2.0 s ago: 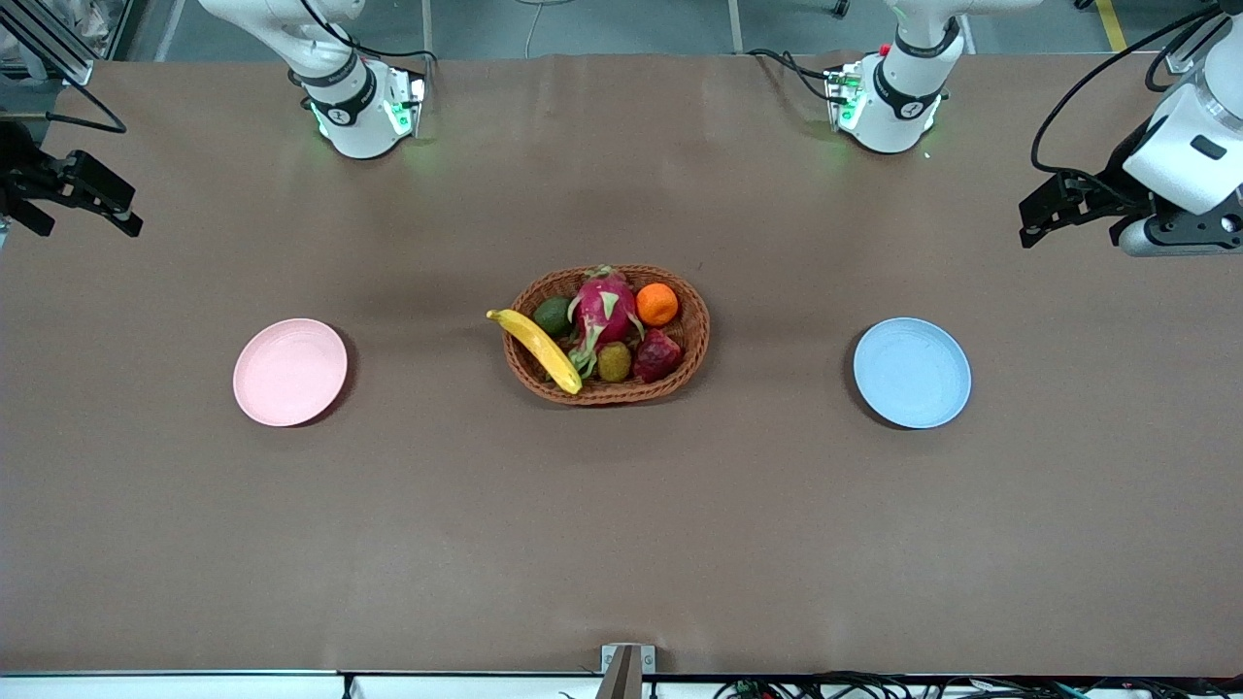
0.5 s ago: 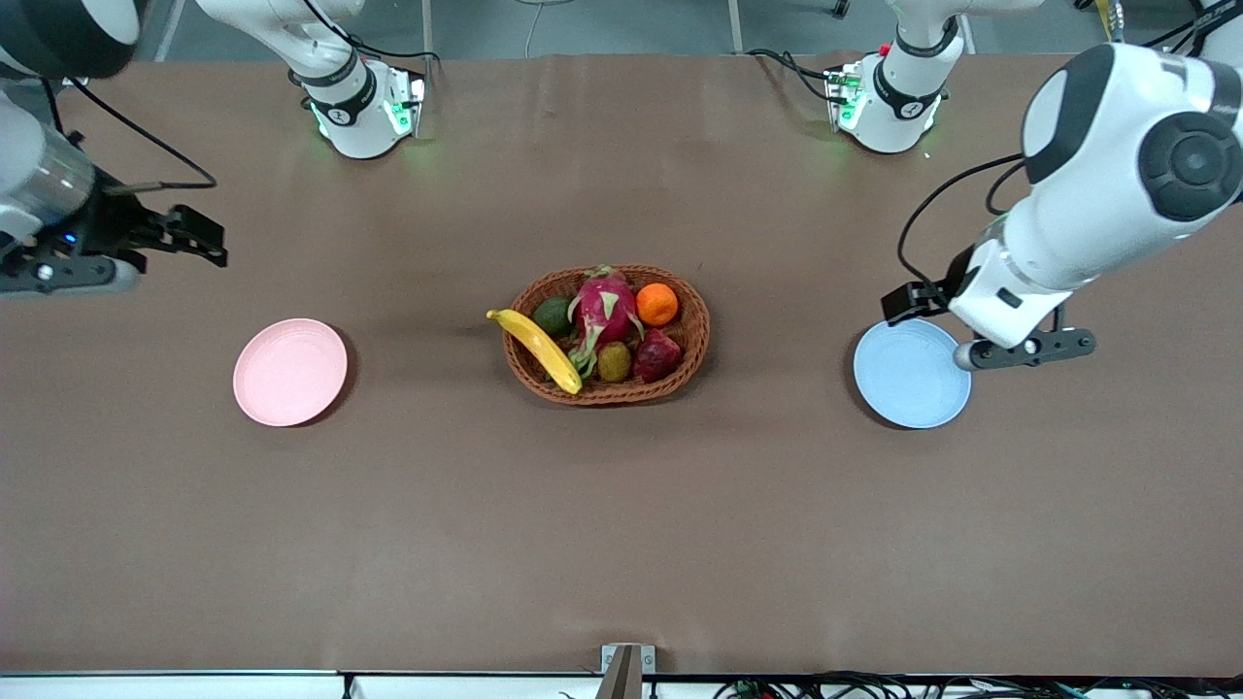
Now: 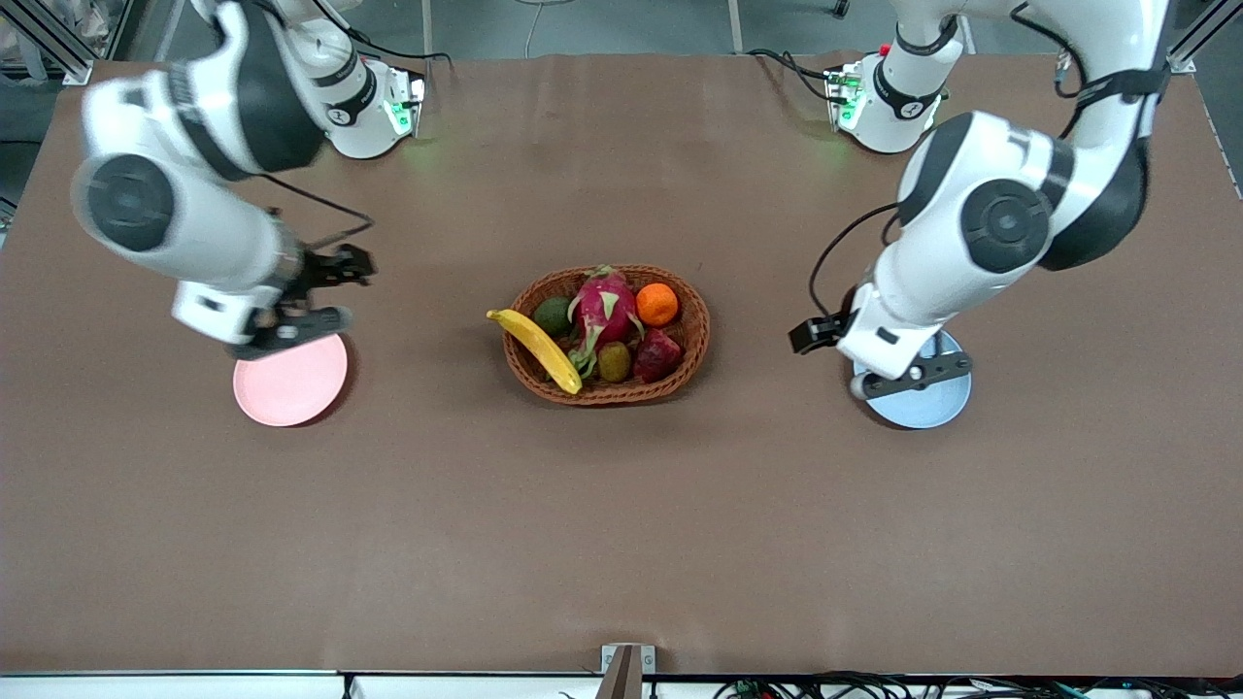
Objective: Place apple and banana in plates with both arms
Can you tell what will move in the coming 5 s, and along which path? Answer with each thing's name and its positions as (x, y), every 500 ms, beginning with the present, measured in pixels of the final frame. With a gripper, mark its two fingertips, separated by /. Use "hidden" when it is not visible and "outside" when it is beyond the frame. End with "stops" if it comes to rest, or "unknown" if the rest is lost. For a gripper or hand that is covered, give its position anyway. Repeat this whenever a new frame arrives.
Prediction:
yellow banana: (538, 348) (538, 348) (538, 348) (538, 348) (538, 348) (538, 348) (538, 348) (538, 350) (523, 355) (454, 370) (385, 385)
dark red apple: (656, 355) (656, 355) (656, 355) (656, 355) (656, 355) (656, 355) (656, 355) (656, 355) (672, 358) (747, 370) (822, 382)
robot's left gripper: (804, 349)/(865, 334) (747, 372)/(801, 351) (692, 380)/(739, 354) (656, 382)/(698, 352) (646, 381)/(683, 348) (644, 379)/(680, 345) (641, 375)/(676, 343) (640, 373)/(669, 346) (637, 374)/(667, 347) (662, 365)/(694, 338) (793, 401)/(827, 374)
robot's right gripper: (300, 301)/(364, 279) (436, 327)/(487, 296) (451, 336)/(494, 310) (472, 332)/(503, 311) (475, 327)/(503, 309) (477, 323)/(500, 307) (484, 320)/(506, 304) (488, 318)/(505, 305) (493, 311)/(500, 306) (486, 307)/(494, 303) (388, 313)/(397, 310)

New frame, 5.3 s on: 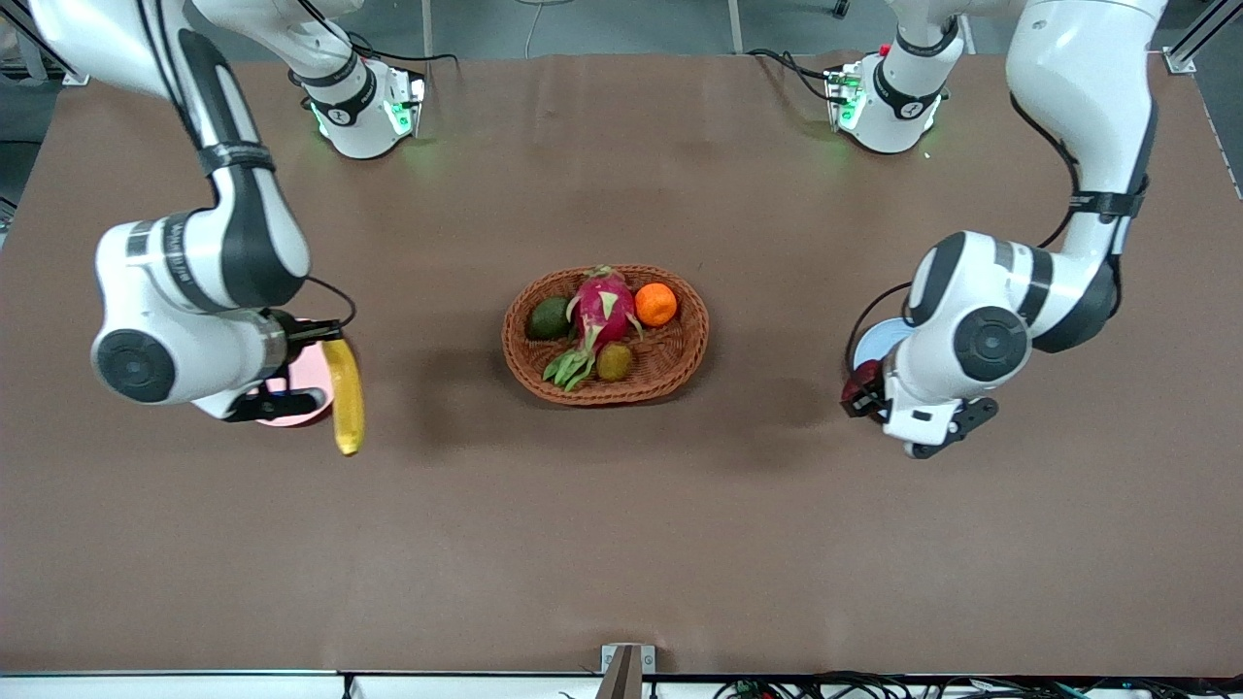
yellow banana: (346, 394) (282, 390) (291, 376) (288, 372) (280, 374) (268, 379) stops
dark red apple: (864, 388) (911, 369) (911, 364) (923, 375) stops
robot's left gripper: (856, 403)/(893, 380) (901, 383)/(937, 362) (904, 377)/(938, 358) (905, 384)/(946, 362) (926, 404)/(973, 378) (969, 396)/(1028, 372) (1037, 372)/(1108, 350) (1062, 296)/(1148, 286) (1051, 257)/(1137, 251) (1034, 252)/(1117, 248) (1034, 251)/(1118, 247)
robot's right gripper: (318, 328)/(327, 327) (253, 330)/(262, 329) (261, 319)/(270, 318) (258, 318)/(266, 317) (234, 321)/(274, 319) (144, 324)/(208, 321) (65, 302)/(141, 298) (11, 301)/(96, 299) outside/(81, 294) (9, 281)/(93, 284) (23, 274)/(105, 277)

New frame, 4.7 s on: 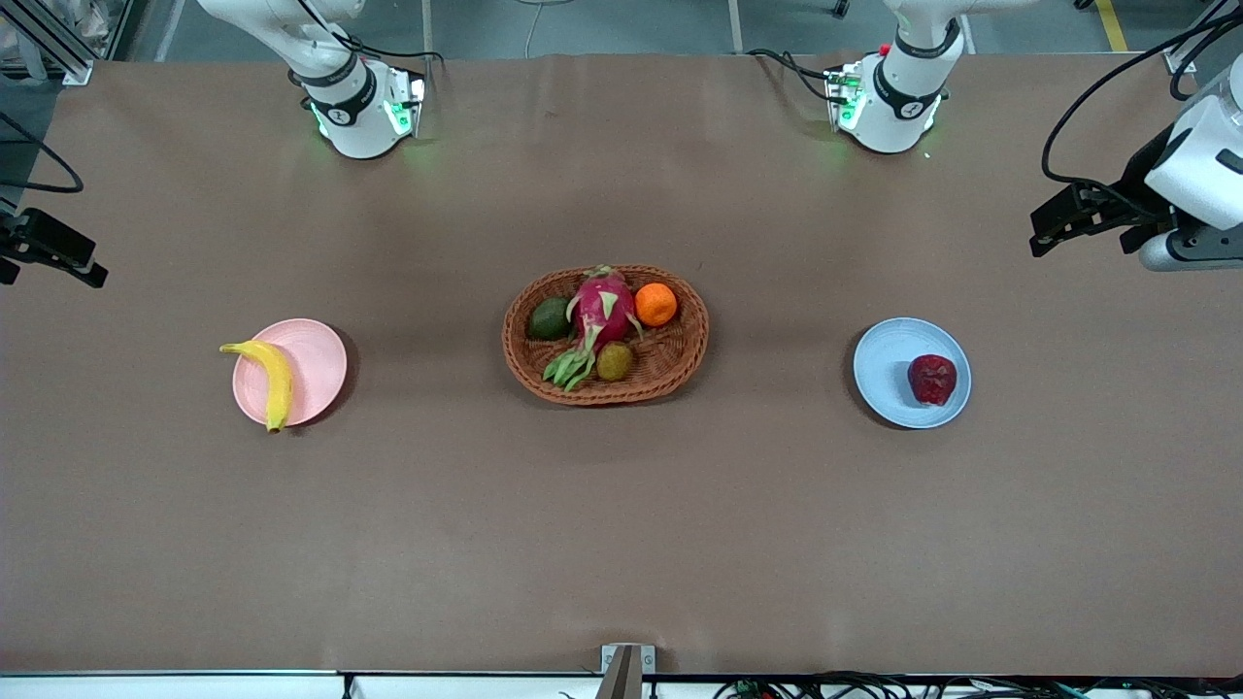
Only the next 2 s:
robot's right gripper: (20, 278)/(102, 281) (18, 274)/(101, 277) (33, 249)/(113, 252) stops

